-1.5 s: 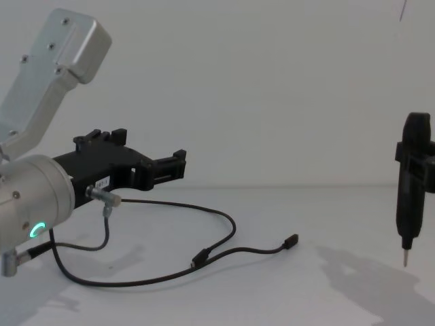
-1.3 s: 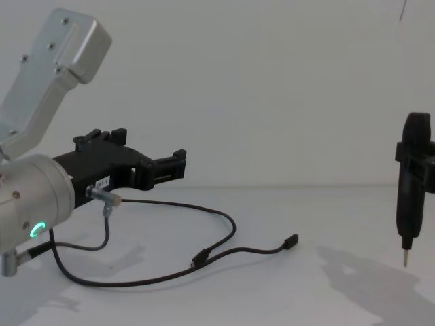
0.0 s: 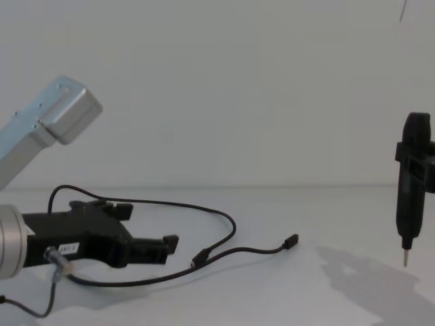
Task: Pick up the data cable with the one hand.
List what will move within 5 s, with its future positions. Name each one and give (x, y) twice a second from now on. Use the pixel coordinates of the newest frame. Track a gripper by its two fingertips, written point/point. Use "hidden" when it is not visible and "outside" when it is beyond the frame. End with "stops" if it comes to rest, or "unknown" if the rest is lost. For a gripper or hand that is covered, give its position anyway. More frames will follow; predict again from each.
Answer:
black data cable: (169, 239) (169, 239) (169, 239) (169, 239) (169, 239) (173, 240) (167, 233) (165, 231) (162, 230) stops
black test pen: (412, 185) (412, 185) (412, 185) (412, 185) (412, 185) (412, 185) (412, 185) (385, 156) (358, 127) (332, 98) (315, 108)
left gripper: (128, 211)/(174, 244) (161, 221)/(200, 257) (192, 229)/(228, 266) (215, 236)/(246, 266) (236, 245)/(256, 264) (244, 253)/(248, 258) (234, 228)/(238, 232) (226, 222)/(230, 227) (219, 216)/(223, 221) (211, 211)/(215, 216) (211, 211)/(215, 216)
right gripper: (400, 152)/(414, 149) (400, 152)/(414, 149) (400, 152)/(414, 149) (400, 152)/(414, 149) (400, 152)/(414, 149) (400, 152)/(414, 149) (400, 152)/(414, 149) (375, 123)/(391, 121) (350, 94)/(369, 93) (326, 65)/(346, 65) (310, 77)/(329, 78)

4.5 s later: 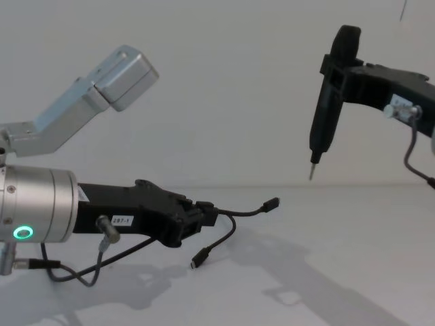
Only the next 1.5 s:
black test pen: (332, 98) (315, 108) (305, 121) (299, 135)
right gripper: (326, 65)/(346, 65) (310, 77)/(329, 78) (300, 91)/(319, 92) (294, 106)/(313, 107)

